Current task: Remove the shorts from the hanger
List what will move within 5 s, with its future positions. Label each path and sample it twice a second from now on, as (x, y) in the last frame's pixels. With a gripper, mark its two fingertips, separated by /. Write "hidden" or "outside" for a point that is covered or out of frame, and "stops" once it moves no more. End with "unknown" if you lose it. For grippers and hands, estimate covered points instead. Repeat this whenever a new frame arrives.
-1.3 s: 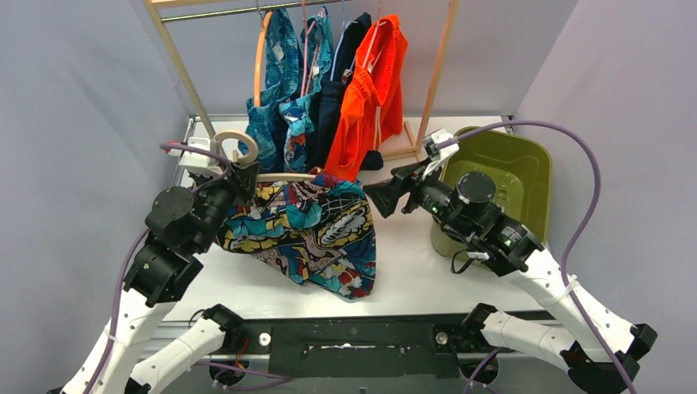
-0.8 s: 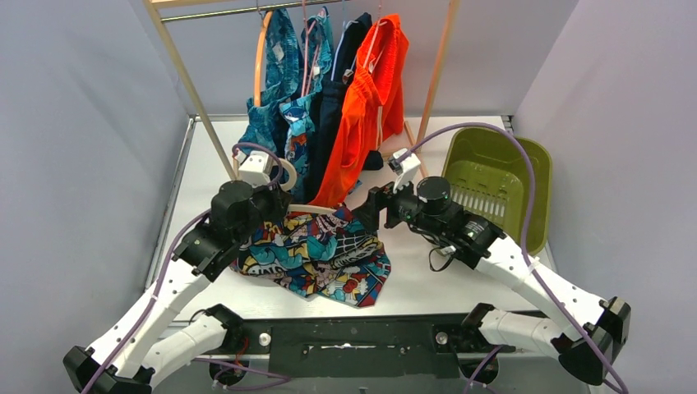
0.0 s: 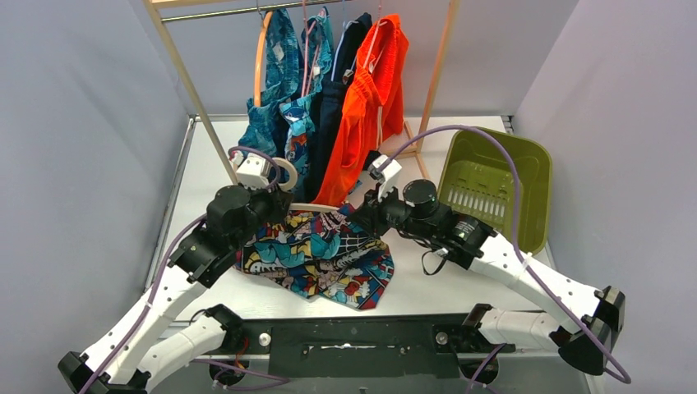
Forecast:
beige plastic hanger: (290, 211) (289, 211) (288, 210) (288, 211) (290, 214) (299, 213) (312, 210) (363, 188) (413, 157) (452, 125) (436, 87)
robot's left gripper: (285, 191)/(288, 191) (270, 187)/(274, 187) (277, 188)/(281, 188) (280, 190)/(283, 191) (284, 193)/(287, 193) (289, 195)/(292, 196) (281, 196)/(298, 201) (264, 198)/(284, 201) (251, 193)/(272, 194) (253, 194)/(276, 195) (258, 199)/(282, 200)
robot's right gripper: (353, 213)/(355, 212) (392, 210)/(393, 210) (381, 228)/(386, 225) (381, 229)/(403, 212) (374, 235)/(374, 234) (370, 234)/(371, 232) (388, 236)/(389, 235) (438, 243)/(438, 242) (480, 228)/(481, 227) (473, 197)/(474, 197) (454, 148)/(456, 148)

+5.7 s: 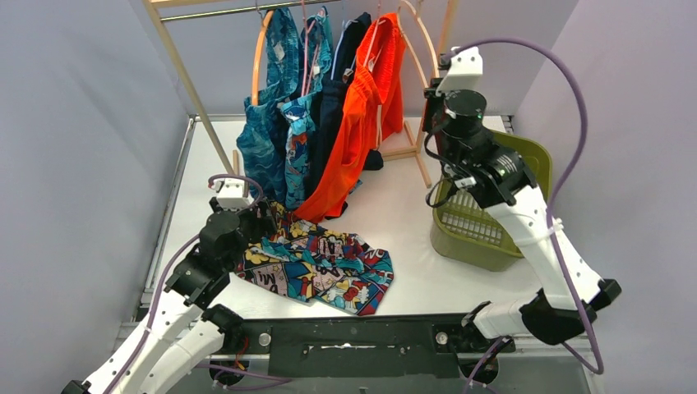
colorful comic-print shorts: (310, 264) (310, 264) (310, 264) (310, 264) (310, 261) (316, 262) (355, 249) (361, 258) (366, 267) (366, 266) (372, 260)
beige plastic hanger: (421, 47) (414, 52) (406, 52) stops
orange shorts: (362, 115) (362, 115) (362, 115) (362, 115) (362, 115) (366, 110) (375, 100) (377, 105) stops
robot's left gripper: (248, 205)/(272, 206) (249, 206)/(273, 207) (239, 204)/(264, 203) (232, 204)/(257, 201) (226, 205)/(251, 201) stops
robot's right gripper: (434, 98)/(436, 98) (430, 133)/(462, 133) (387, 232)/(411, 215) (323, 255)/(336, 228) (306, 253)/(321, 229) (324, 242)/(325, 241) (361, 221)/(362, 220) (362, 249)/(363, 248) (359, 278)/(376, 258) (356, 263)/(383, 248) (368, 260)/(370, 259)

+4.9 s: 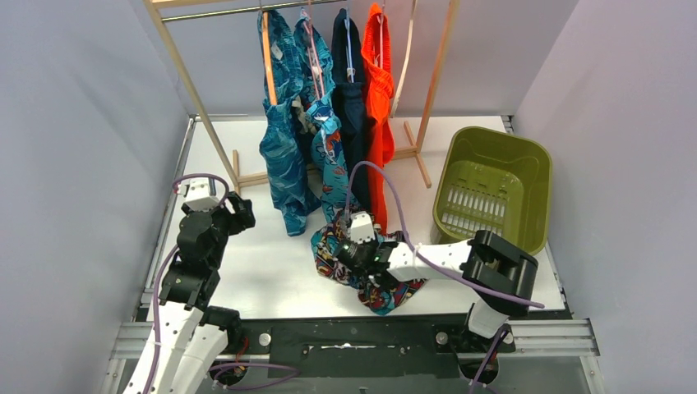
colorful comic-print shorts: (367, 263) (405, 241) (447, 217) (471, 196) (495, 175) (493, 190) (490, 193) (491, 188) stops
robot's right gripper: (362, 259)/(369, 257) (395, 236)/(398, 236) (463, 195)/(466, 196) (516, 129)/(520, 130) (509, 127)/(512, 128) (494, 174)/(496, 175) (470, 163)/(481, 167) (485, 127)/(510, 136) (395, 183)/(415, 187) (344, 141)/(364, 137) (372, 108)/(395, 107)

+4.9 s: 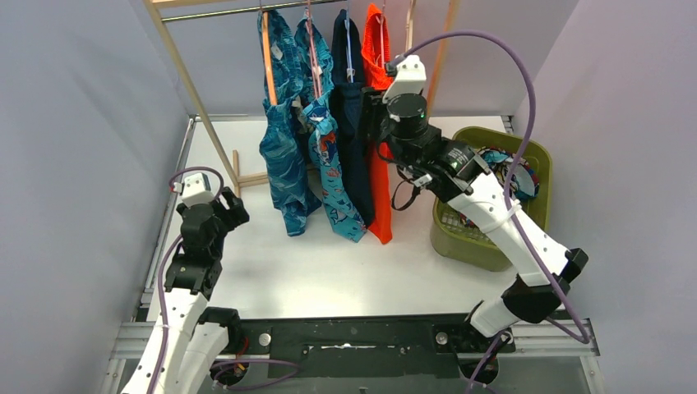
beige plastic hanger: (406, 52) (409, 49) (412, 46) (414, 46) (416, 47) (422, 47) (426, 47) (426, 47) (432, 48) (427, 49) (423, 50)
pink wire hanger: (382, 46) (381, 43) (380, 39) (380, 40) (380, 41) (397, 43) (411, 45) (402, 48) (396, 50) (396, 49) (387, 48)
robot's right gripper: (362, 111)/(385, 109) (388, 99)/(409, 100) (375, 93)/(395, 94) (359, 91)/(388, 93) (349, 90)/(380, 95) (380, 104)/(392, 105) (388, 92)/(398, 91) (387, 95)/(396, 91) (389, 103)/(398, 98) (400, 91)/(403, 91) (391, 89)/(394, 89)

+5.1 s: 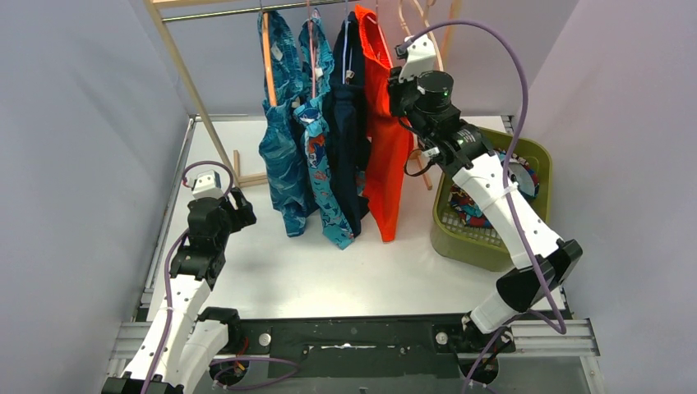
orange shorts: (387, 122) (388, 115) (388, 113) (397, 140) (400, 202) (387, 218) (372, 255) (354, 270) (349, 271) (343, 270) (334, 269)
pink wire hanger: (382, 48) (390, 40) (392, 38) (398, 63) (394, 156) (372, 203) (344, 224) (318, 221) (306, 225) (293, 225) (283, 221)
robot's left gripper: (225, 210)/(248, 204) (225, 210)/(247, 204) (225, 210)/(247, 204) (225, 210)/(247, 203) (232, 211)/(254, 204) (270, 216)/(286, 214) (277, 208)/(290, 208) (270, 203)/(284, 204) (301, 211)/(312, 214) (302, 207)/(303, 207) (283, 199)/(285, 199)
robot's right gripper: (392, 85)/(394, 84) (398, 79)/(401, 78) (401, 74)/(403, 74) (408, 121)/(410, 120) (407, 196)/(409, 195) (394, 247)/(395, 246) (397, 260)/(398, 258) (361, 247)/(362, 246) (345, 248)/(345, 247) (345, 247)/(348, 244) (330, 229)/(343, 215)

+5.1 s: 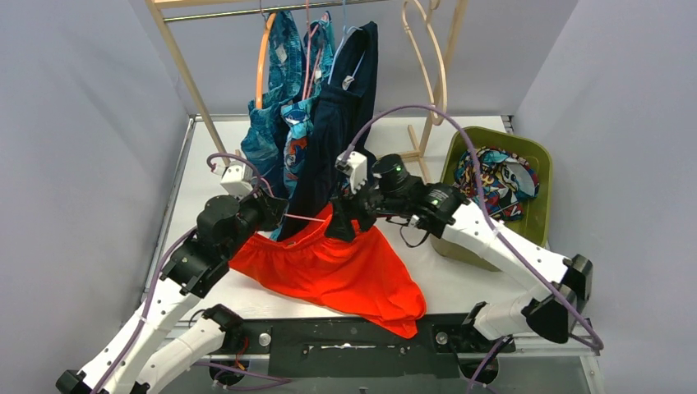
orange shorts: (333, 269) (332, 262) (328, 260) (320, 273) stops
pink wire hanger: (282, 221) (286, 216) (284, 213) (283, 221) (282, 231) (286, 233) (310, 229) (351, 216) (394, 189) (395, 140) (396, 102)
robot's left gripper: (283, 199)/(284, 199) (277, 199)/(279, 198) (255, 198)/(256, 198) (262, 199)/(264, 199) (277, 203)/(278, 203) (281, 205)/(282, 205) (268, 207)/(290, 210) (258, 207)/(281, 209) (248, 222)/(274, 221) (245, 222)/(272, 220) (239, 217)/(266, 215)
robot's right gripper: (328, 231)/(341, 218) (350, 212)/(352, 211) (383, 205)/(385, 204) (362, 218)/(376, 212) (360, 224)/(374, 210) (359, 230)/(360, 228) (370, 243)/(370, 242) (410, 259)/(410, 259) (448, 228)/(449, 227) (432, 181)/(432, 181) (418, 157)/(419, 157)

